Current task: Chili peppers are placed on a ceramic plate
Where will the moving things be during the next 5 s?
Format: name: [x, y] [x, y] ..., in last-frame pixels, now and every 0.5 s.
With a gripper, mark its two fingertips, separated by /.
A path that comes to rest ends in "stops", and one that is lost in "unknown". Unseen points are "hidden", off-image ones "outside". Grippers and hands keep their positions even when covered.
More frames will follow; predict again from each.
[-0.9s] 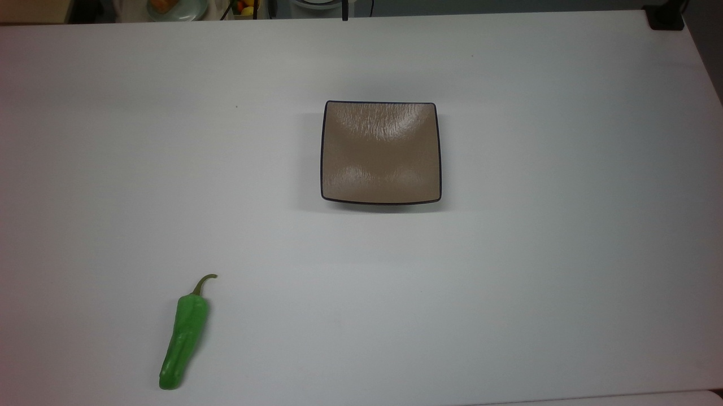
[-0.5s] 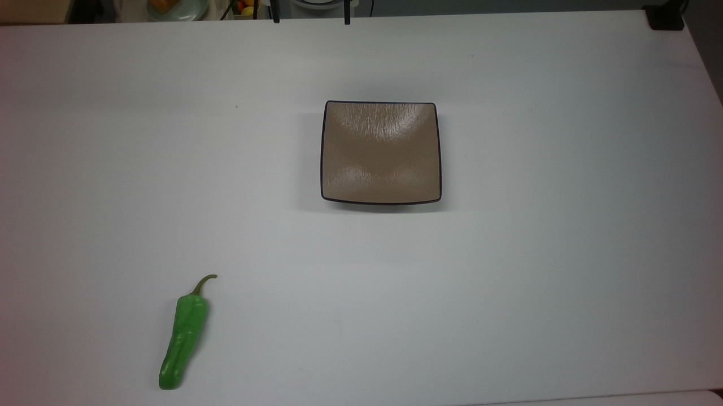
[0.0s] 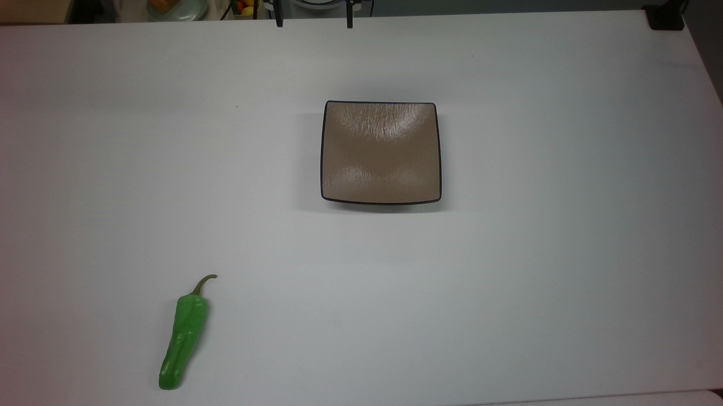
green chili pepper: [184, 336] [184, 336] [184, 336] [184, 336] [184, 336] [184, 336] [184, 336] [181, 336] [175, 336] [166, 336] [174, 286]
gripper: [283, 25]/[346, 26] [274, 44]/[338, 46] [196, 104]/[262, 114] [147, 200]/[210, 214] [147, 264]/[205, 278] [149, 300]/[204, 315] [160, 318]/[211, 331] [159, 322]/[206, 335] [169, 331]/[192, 337] [158, 331]/[182, 337] [151, 294]/[178, 301]

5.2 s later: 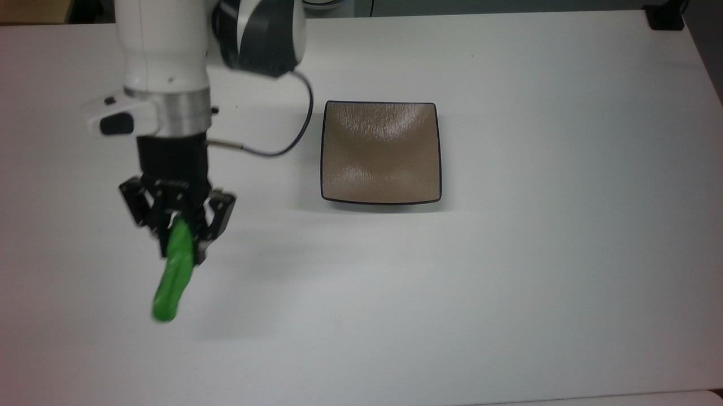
green chili pepper: [177, 264] [252, 185] [315, 134] [356, 122] [375, 131] [390, 138] [389, 143] stops
gripper: [168, 256]/[197, 262] [240, 176]/[269, 178] [303, 129]/[329, 127] [341, 115]/[366, 112] [364, 129]/[387, 127] [378, 138]/[401, 135] [377, 144]/[400, 141] [375, 145]/[400, 142] [362, 141]/[411, 136] [350, 128]/[404, 124] [315, 43]/[377, 44]

